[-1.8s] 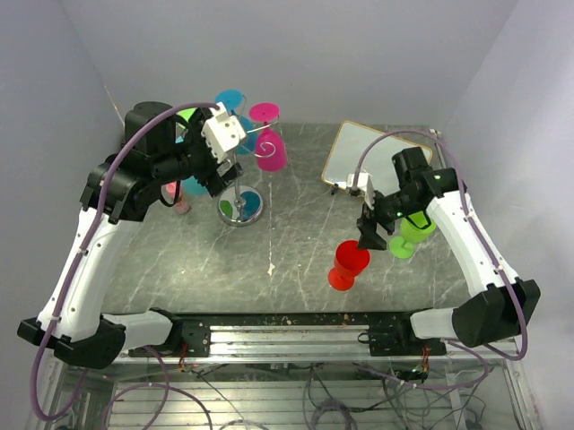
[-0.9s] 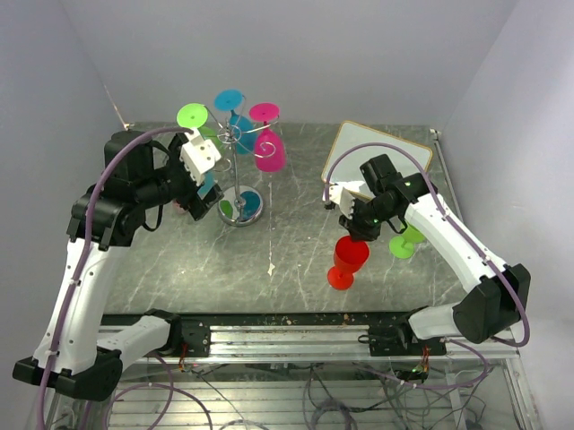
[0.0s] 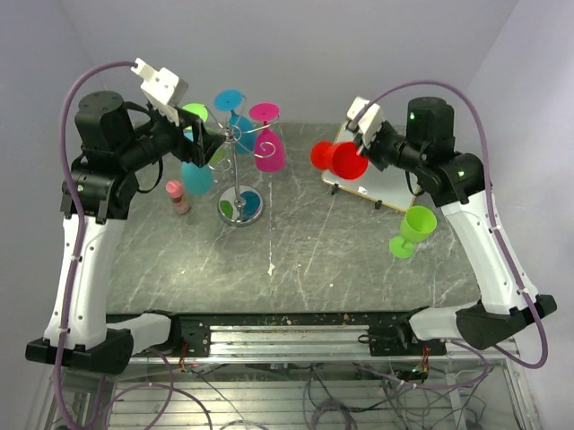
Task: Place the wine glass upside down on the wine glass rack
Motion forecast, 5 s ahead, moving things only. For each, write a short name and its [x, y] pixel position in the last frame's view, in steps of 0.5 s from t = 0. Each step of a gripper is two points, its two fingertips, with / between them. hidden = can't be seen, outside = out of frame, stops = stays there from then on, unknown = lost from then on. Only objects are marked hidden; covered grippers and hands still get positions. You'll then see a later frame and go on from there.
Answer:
red wine glass: [342, 159] [333, 91] [311, 91] [303, 100] [303, 103] [301, 105] [289, 98] [267, 96] [283, 123] [301, 144] [303, 157]
robot's left gripper: [200, 118]/[225, 136] [235, 104]/[256, 118] [249, 95]/[268, 103] [257, 103]/[267, 105] [264, 105]/[264, 105] [261, 103]/[261, 103] [244, 95]/[244, 95] [218, 86]/[218, 86] [236, 100]/[236, 100] [267, 113]/[267, 113] [277, 125]/[277, 125]
robot's right gripper: [355, 144]/[356, 142] [355, 77]/[356, 76] [338, 77]/[339, 76] [329, 85]/[330, 83] [329, 87]/[330, 86] [328, 93]/[329, 91] [329, 106]/[348, 79] [355, 105]/[382, 76] [375, 106]/[404, 83] [378, 106]/[406, 83] [373, 108]/[400, 85]

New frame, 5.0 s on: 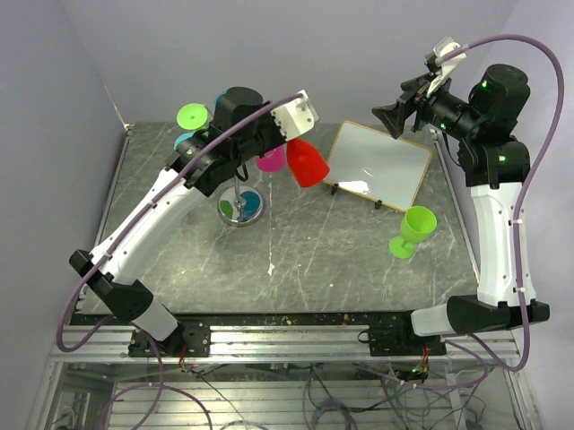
red wine glass: [303, 157] [293, 164] [285, 166] [278, 166] [273, 171] [269, 178] [269, 181] [271, 182] [276, 183] [279, 183] [281, 177]
robot's left gripper: [277, 124]/[277, 124] [272, 132]/[272, 132] [267, 136]/[267, 136] [260, 132]/[260, 132] [257, 136]/[257, 136] [256, 145]/[256, 145] [256, 146]/[256, 146] [258, 146]/[258, 146] [263, 147]/[263, 147] [265, 147]/[265, 147] [268, 142]/[268, 142]

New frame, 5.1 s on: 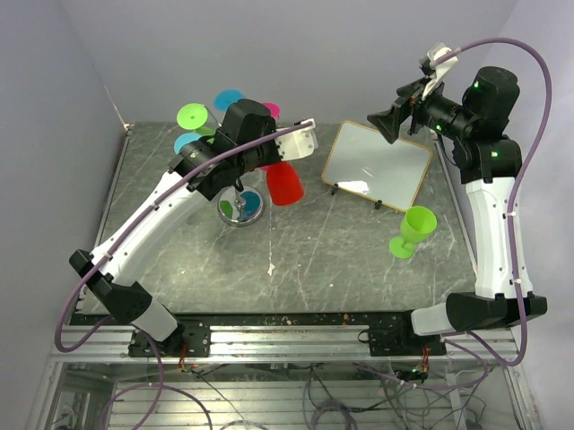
red wine glass: [282, 176] [278, 176] [280, 179] [270, 181] [268, 179] [270, 176] [268, 173] stops
green wine glass: [413, 230] [413, 230] [413, 230] [413, 230] [413, 230] [413, 230] [413, 230] [413, 230] [413, 230] [411, 231] [409, 212]
robot's left gripper: [267, 141]/[267, 141] [263, 141]/[263, 141] [263, 143]/[263, 144] [262, 143]/[263, 147] [256, 139]/[259, 146] [249, 141]/[252, 149] [242, 144]/[247, 162] [237, 162]/[244, 201] [241, 178]/[245, 217] [244, 178]/[246, 216] [246, 175]/[250, 212]
robot's right gripper: [368, 115]/[396, 91] [369, 116]/[396, 91] [369, 116]/[396, 91] [370, 116]/[397, 91] [371, 116]/[398, 91] [374, 116]/[402, 93] [386, 119]/[419, 97] [418, 165]/[455, 151] [421, 213]/[451, 206] [428, 221]/[437, 220] [430, 211]/[431, 211]

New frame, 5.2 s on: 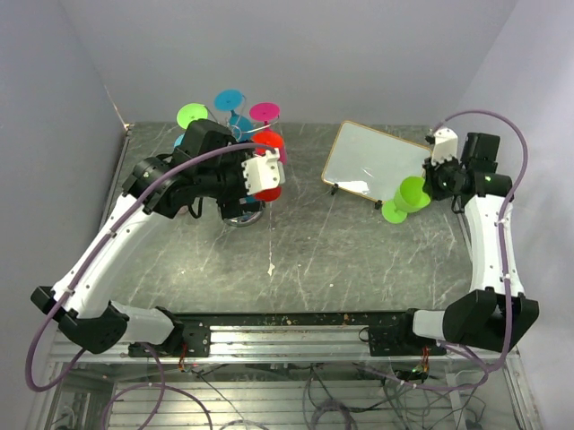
green wine glass: [407, 198] [380, 156] [360, 113] [337, 97] [327, 101] [317, 104] [312, 106] [310, 106] [306, 113] [294, 117] [278, 150]
robot's left gripper: [244, 167]/[251, 204] [221, 124]/[245, 157] [221, 101]/[253, 122] [234, 100]/[262, 111] [245, 109]/[267, 112] [250, 108]/[271, 111] [256, 109]/[266, 110] [262, 112]/[267, 112] [263, 109]/[263, 109] [249, 101]/[249, 101] [240, 112]/[240, 112]
robot's right gripper: [424, 188]/[425, 188] [388, 152]/[389, 151] [384, 94]/[385, 93] [359, 81]/[360, 80] [351, 84]/[352, 83] [337, 88]/[338, 88] [332, 90]/[333, 89] [331, 90]/[332, 89] [328, 99]/[336, 86] [335, 113]/[357, 81] [381, 94]/[418, 68]

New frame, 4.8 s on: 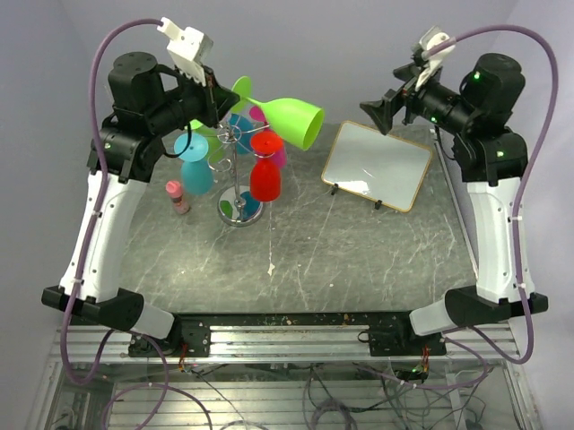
green wine glass: [284, 117] [262, 182] [241, 200] [237, 193] [232, 186] [227, 186] [221, 189] [219, 191] [223, 194] [226, 197] [227, 199]
robot's left gripper: [238, 97]/[238, 97] [239, 150]/[239, 150] [236, 161]/[236, 161] [234, 151]/[234, 151] [226, 146]/[226, 146] [222, 148]/[222, 148] [217, 150]/[217, 150] [215, 150]/[215, 150] [222, 154]/[222, 154] [227, 159]/[227, 159] [228, 160]/[228, 160]
robot's right gripper: [361, 103]/[392, 72] [385, 95]/[420, 71] [381, 100]/[413, 76] [379, 102]/[410, 77] [378, 103]/[409, 78] stops

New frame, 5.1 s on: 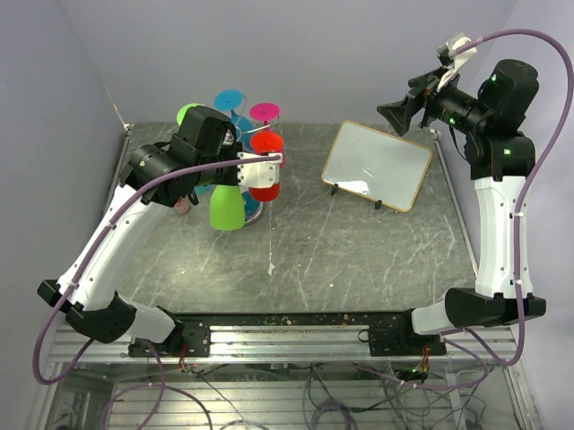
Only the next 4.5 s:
green wine glass: [227, 199] [228, 197] [228, 196] [229, 195] [230, 193] [230, 193] [229, 192] [227, 189] stops
robot's left gripper: [228, 160]/[228, 160] [228, 161]/[228, 161] [228, 162]/[228, 164] [228, 161]/[228, 167] [228, 154]/[228, 171] [227, 150]/[228, 170] [224, 152]/[225, 173] [223, 156]/[223, 191] [193, 155]/[202, 194] [86, 118]/[128, 139]
robot's right gripper: [378, 106]/[408, 81] [379, 106]/[408, 82] [379, 106]/[408, 82] [379, 107]/[408, 83] [379, 107]/[408, 83] [379, 108]/[408, 83] [379, 107]/[408, 83] [382, 107]/[411, 83] [400, 114]/[435, 88] [415, 152]/[447, 128]

